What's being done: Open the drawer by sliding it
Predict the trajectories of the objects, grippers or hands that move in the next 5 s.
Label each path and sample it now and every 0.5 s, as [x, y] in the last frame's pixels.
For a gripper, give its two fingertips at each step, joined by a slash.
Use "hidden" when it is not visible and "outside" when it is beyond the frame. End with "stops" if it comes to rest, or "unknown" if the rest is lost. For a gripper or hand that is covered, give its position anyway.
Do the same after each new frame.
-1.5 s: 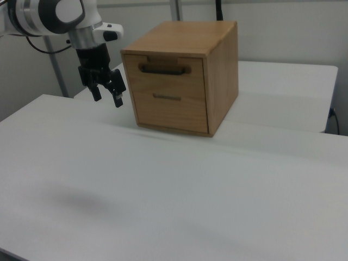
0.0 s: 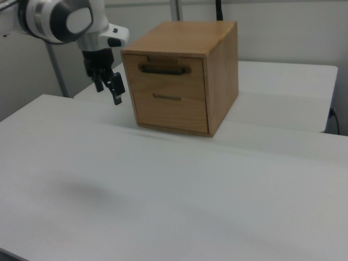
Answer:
wooden drawer with black handle: [176, 67] [176, 67] [176, 67] [176, 67] [176, 67] [176, 67] [168, 75] [162, 82] [158, 87] [156, 89] [155, 90]
gripper: [119, 104]/[103, 92] [142, 91]/[142, 69] [151, 84]/[153, 64] [163, 77]/[164, 63] [167, 76]/[167, 70] [166, 76]/[166, 72] [155, 87]/[156, 82] [143, 98]/[143, 93] [139, 103]/[139, 98] [129, 110]/[129, 100] [113, 113]/[104, 96]

